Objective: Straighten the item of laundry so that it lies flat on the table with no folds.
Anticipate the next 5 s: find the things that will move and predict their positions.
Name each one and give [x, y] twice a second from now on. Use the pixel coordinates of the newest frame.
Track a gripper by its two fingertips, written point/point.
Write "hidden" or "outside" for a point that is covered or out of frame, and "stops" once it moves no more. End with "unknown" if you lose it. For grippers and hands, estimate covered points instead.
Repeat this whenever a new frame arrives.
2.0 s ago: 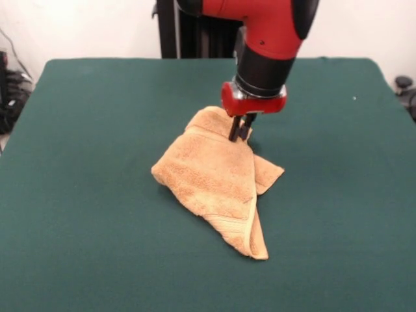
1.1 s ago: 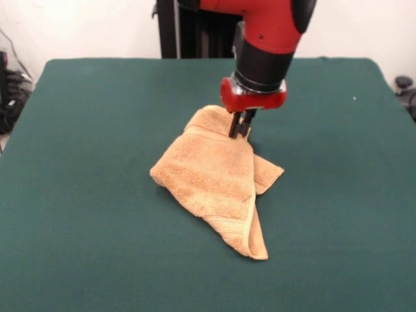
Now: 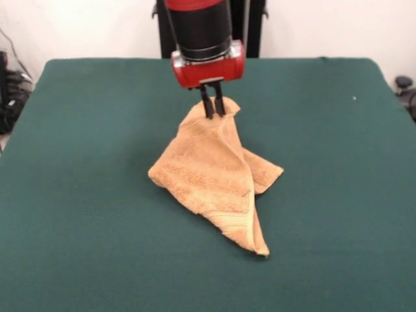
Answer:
orange towel: [215, 171] [211, 165] [189, 148] [178, 147] [175, 147] [155, 145] [124, 142] [98, 143] [89, 146] [88, 147] [80, 150]
gripper: [218, 115]/[218, 115] [175, 113]/[175, 113] [124, 117]/[124, 117] [109, 142]/[109, 142] [106, 142]/[106, 142] [88, 145]/[88, 145] [49, 126]/[49, 126] [17, 120]/[17, 120] [8, 123]/[8, 123] [12, 123]/[12, 123] [11, 117]/outside

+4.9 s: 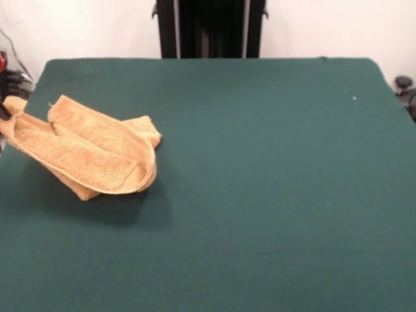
orange towel: [83, 148] [76, 154] stops
gripper: [6, 119]/[3, 121] [17, 114]/outside [18, 101]/outside [44, 80]/[16, 93] [73, 76]/[46, 90] [73, 81]/[48, 94] [64, 82]/[40, 93] [64, 83]/[41, 94] [76, 103]/[54, 115] [93, 117]/[73, 129] [91, 121]/[71, 133]

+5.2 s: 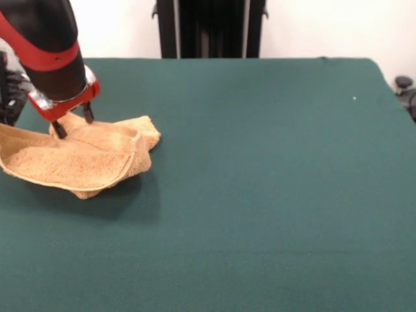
gripper: [90, 122]/[71, 134] [89, 121]/[70, 133] [89, 121]/[70, 133] [81, 116]/[61, 127] [52, 98]/[31, 108] [41, 89]/[20, 98] [47, 98]/[26, 106] [57, 110]/[35, 119] [66, 114]/[45, 122] [69, 115]/[48, 124] [73, 119]/[52, 128]

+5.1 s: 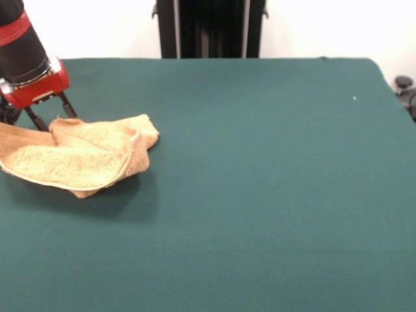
orange towel: [76, 155] [76, 155] [76, 155] [76, 155] [76, 155] [76, 154] [77, 154] [78, 155] [81, 157] [92, 164] [113, 173]
gripper: [75, 119]/[54, 129] [76, 120]/[55, 129] [76, 120]/[55, 130] [76, 120]/[55, 130] [79, 122]/[58, 133] [80, 123]/[60, 134] [81, 123]/[60, 134] [73, 130]/[73, 130] [78, 130]/[78, 130] [87, 119]/[87, 119] [120, 106]/[120, 106]

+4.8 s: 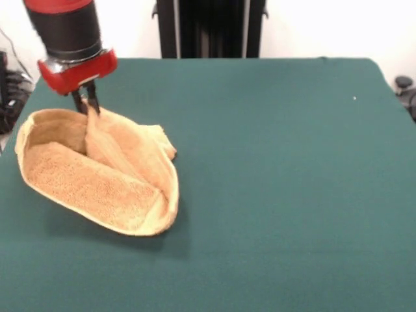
orange towel: [101, 168] [118, 173] [124, 171] [124, 168] [138, 163] [168, 162] [178, 164] [188, 162] [213, 161] [226, 163] [233, 158]
gripper: [93, 116]/[93, 116] [130, 103]/[130, 103] [142, 96]/[142, 96] [130, 91]/[130, 91] [152, 84]/[152, 84] [197, 88]/[197, 88] [224, 89]/[224, 89] [236, 87]/[236, 87] [266, 86]/[266, 86] [287, 92]/[287, 92] [293, 86]/[293, 86]

